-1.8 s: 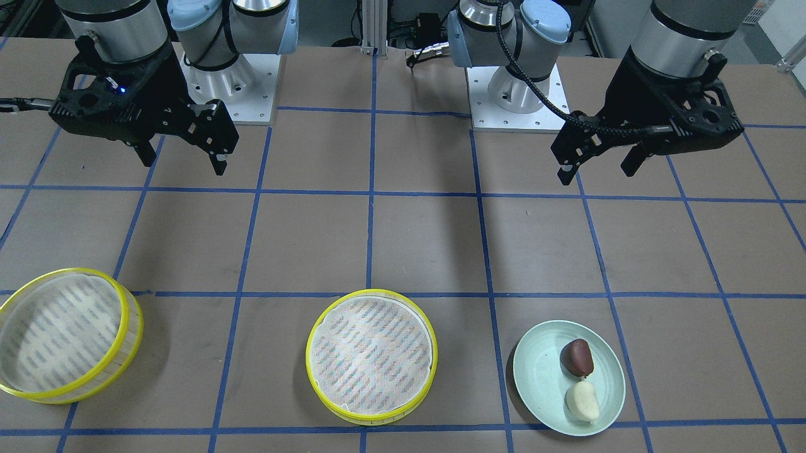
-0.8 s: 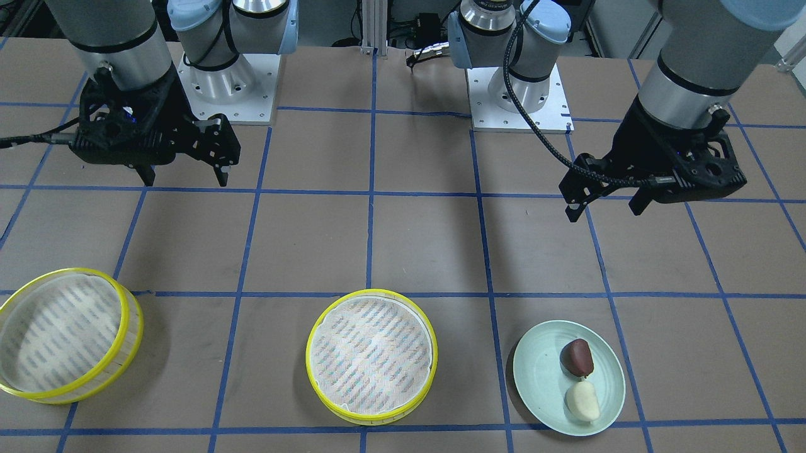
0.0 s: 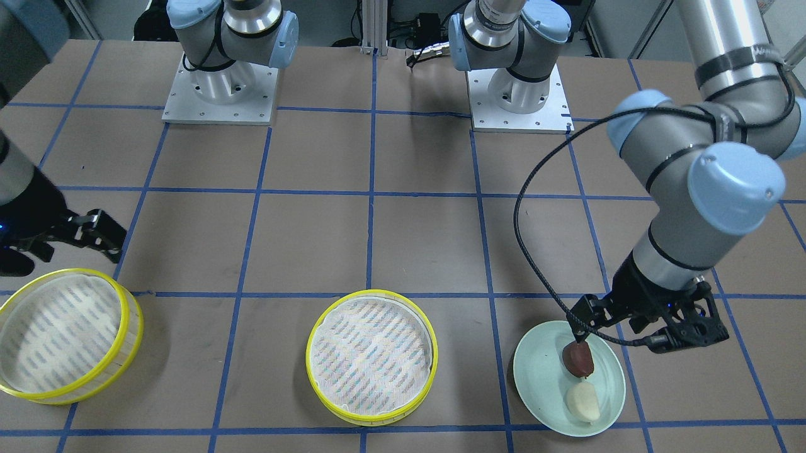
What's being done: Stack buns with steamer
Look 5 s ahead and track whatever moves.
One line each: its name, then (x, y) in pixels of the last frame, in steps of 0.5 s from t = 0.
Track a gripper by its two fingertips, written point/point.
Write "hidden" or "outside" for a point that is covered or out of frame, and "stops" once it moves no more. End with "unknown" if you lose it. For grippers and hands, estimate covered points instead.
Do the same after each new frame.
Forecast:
yellow-rimmed steamer tray: (68, 335) (68, 335) (68, 335) (68, 335) (63, 326) (58, 317) (110, 315) (162, 313) (213, 311) (317, 318) (343, 320)
white bun: (583, 401) (583, 401) (583, 401) (583, 401) (518, 393) (451, 384) (431, 375) (411, 367) (391, 359) (390, 359) hidden
robot's left gripper: (628, 330)/(577, 339) (613, 370)/(568, 379) (594, 384)/(557, 392) (585, 396)/(577, 398) (557, 399)/(552, 400) (445, 370)/(441, 371) (403, 345)/(398, 346) (421, 334)/(380, 340) (527, 345)/(476, 349) (599, 343)/(550, 344) (605, 346)/(559, 346)
robot's right gripper: (114, 258)/(51, 257) (36, 300)/outside (29, 321)/outside (23, 328)/outside (9, 328)/(0, 329) outside (4, 307)/outside (52, 292)/(47, 292) (144, 289)/(139, 288) (265, 289)/(260, 287) (295, 299)/(291, 298)

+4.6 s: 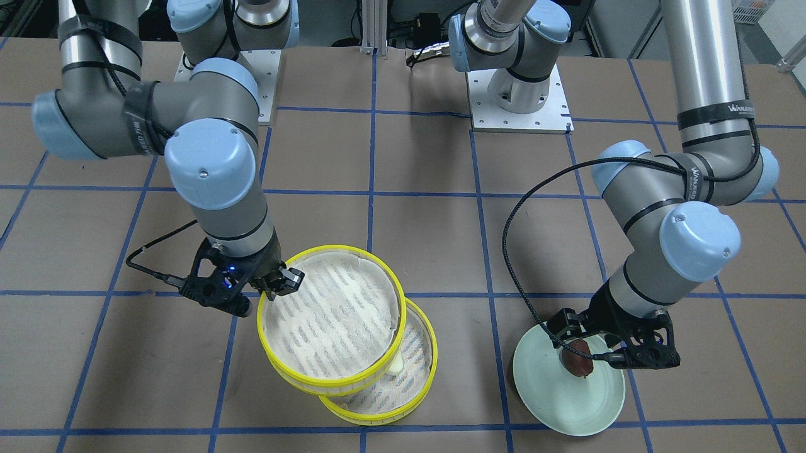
yellow-rimmed steamer tray: (332, 320) (345, 320) (357, 320) (370, 321) (371, 329) (371, 337) stops
brown bun: (578, 357) (579, 358) (580, 359) (581, 360) (589, 364) (598, 369) (592, 368) (569, 362) (545, 355) (512, 349) (431, 323)
robot's left gripper: (603, 343)/(554, 343) (603, 347)/(558, 347) (592, 351)/(553, 351) (583, 360)/(572, 361) (596, 372)/(589, 374) (594, 372)/(589, 373) (584, 361)/(579, 363) (551, 353)/(546, 354) (534, 348)/(529, 349) (509, 344)/(504, 346) (420, 317)/(414, 319)
robot's right gripper: (273, 291)/(269, 290) (299, 299)/(294, 298) (318, 289)/(313, 288) (307, 305)/(302, 304) (303, 317)/(298, 316) (310, 317)/(305, 315) (314, 316)/(310, 315) (317, 317)/(310, 315) (342, 315)/(301, 304) (305, 255)/(246, 247) (233, 150)/(166, 148)

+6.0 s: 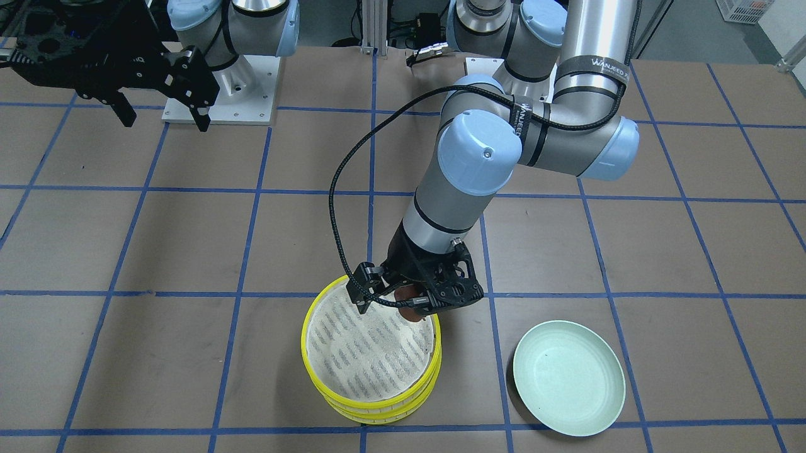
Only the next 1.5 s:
brown bun: (411, 303) (384, 307) (358, 311) (338, 313)
robot's left gripper: (411, 297)/(361, 308) (418, 299)/(366, 308) (507, 292)/(451, 297) (612, 247)/(550, 253)
robot's right gripper: (204, 129)/(137, 125) (204, 136)/(136, 132) (190, 146)/(121, 139) (190, 147)/(120, 140)

